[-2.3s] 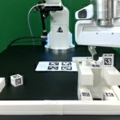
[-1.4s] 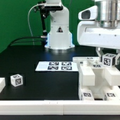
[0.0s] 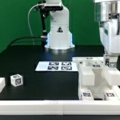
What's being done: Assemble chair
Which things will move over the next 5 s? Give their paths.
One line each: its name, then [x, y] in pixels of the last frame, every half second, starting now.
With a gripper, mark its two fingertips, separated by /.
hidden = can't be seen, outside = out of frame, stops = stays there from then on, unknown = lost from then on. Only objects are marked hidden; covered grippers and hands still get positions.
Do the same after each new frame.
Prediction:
white tagged cube nut: [109, 61] [111, 61] [112, 61] [111, 61] [108, 61] [108, 61] [109, 61] [109, 61] [108, 61] [109, 61] [110, 61]
gripper: [108, 61]/[112, 66] [101, 60]/[115, 65] [104, 60]/outside [110, 60]/[119, 62] [109, 61]/[114, 63] [110, 60]/[114, 64] [100, 58]/[119, 62] [96, 60]/[119, 61] [102, 61]/[113, 62] [104, 61]/[112, 63] [108, 61]/[111, 63]

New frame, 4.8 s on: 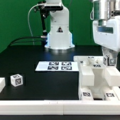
gripper: [107, 61]/[112, 63] [109, 61]/[110, 63] [109, 61]/[110, 65] [98, 47]/[102, 50] [94, 49]/[100, 52] [63, 45]/[76, 44] [47, 51]/[65, 50] [32, 58]/[52, 56] [20, 66]/[40, 63] [15, 70]/[32, 65] [14, 77]/[31, 72]

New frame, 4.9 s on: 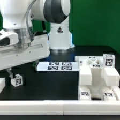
white tagged cube nut: [17, 80] [17, 80] [19, 78] [22, 76] [24, 74] [25, 74] [26, 75] [27, 74] [29, 73] stops
gripper: [15, 77]/[32, 72] [9, 81]/[26, 76] [14, 80]/[22, 77] [18, 74]/[26, 72] [18, 74]/[25, 72] [19, 73]/[26, 73] [26, 73]/[30, 75] [30, 72]/[30, 75] [32, 72]/[31, 74] [29, 70]/[35, 74] [23, 71]/[37, 73]

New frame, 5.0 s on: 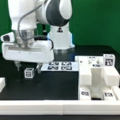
white tagged cube nut: [29, 73] [30, 73] [34, 73] [35, 73] [35, 73] [35, 73] [35, 73] [35, 73] [35, 73] [35, 73] [35, 59]
gripper: [23, 71]/[37, 73] [25, 72]/[36, 72] [29, 72]/[36, 72] [29, 72]/[36, 72] [22, 69]/[37, 69] [18, 74]/[35, 75] [28, 69]/[44, 69] [28, 70]/[43, 71] [28, 72]/[43, 74] [32, 73]/[38, 73] [33, 57]/[40, 56]

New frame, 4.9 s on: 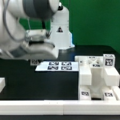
white tagged cube nut: [35, 61] [35, 54] [53, 41] [64, 43] [75, 46] [80, 50] [83, 54] [85, 56] [85, 58] stops
gripper: [32, 62]/[39, 62] [31, 54]/[39, 53] [50, 40]/[59, 39] [51, 41]/[61, 40] [74, 46]/[84, 45] [79, 50]/[89, 49] [80, 54]/[90, 54] [80, 57]/[90, 56] [81, 58]/[91, 57] [75, 58]/[96, 57] [73, 52]/[96, 50]

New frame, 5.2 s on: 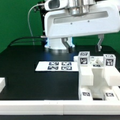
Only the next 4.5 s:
gripper: [72, 53]/[95, 51] [75, 59]/[97, 58] [81, 58]/[90, 58] [82, 58]/[88, 59] [82, 58]/[86, 60] [76, 58]/[94, 60] [73, 60]/[95, 58] [80, 59]/[97, 58] [81, 59]/[90, 60] [83, 59]/[87, 60]

